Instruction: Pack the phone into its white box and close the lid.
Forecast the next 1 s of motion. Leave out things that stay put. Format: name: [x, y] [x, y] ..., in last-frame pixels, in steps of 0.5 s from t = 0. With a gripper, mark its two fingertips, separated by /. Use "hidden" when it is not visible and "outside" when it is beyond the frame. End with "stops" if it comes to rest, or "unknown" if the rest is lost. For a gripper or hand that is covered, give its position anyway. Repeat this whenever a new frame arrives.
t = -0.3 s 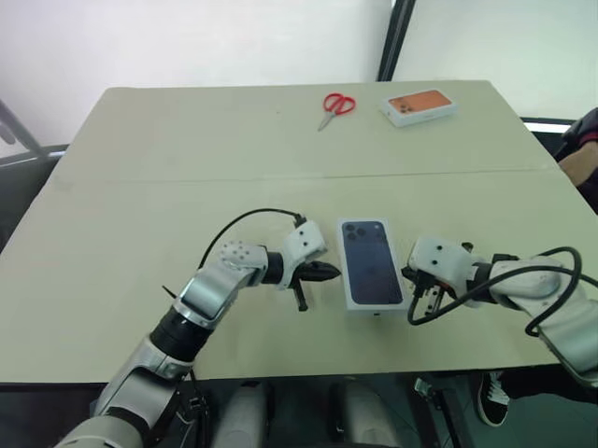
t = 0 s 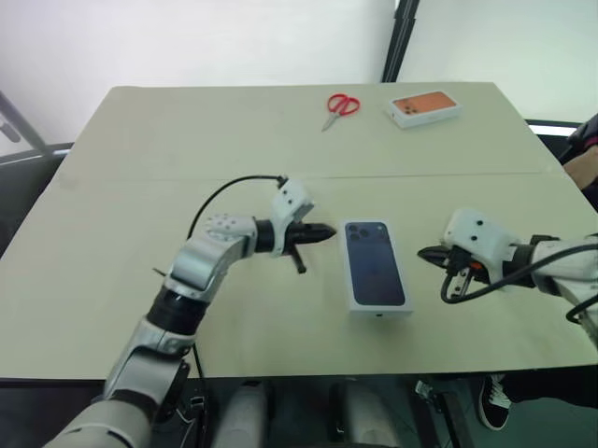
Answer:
left gripper: [336, 231]/[335, 233] [364, 237]/[362, 241] [320, 203]/[319, 206]
right gripper: [417, 254]/[419, 251] [390, 299]/[392, 295] [398, 217]/[401, 215]

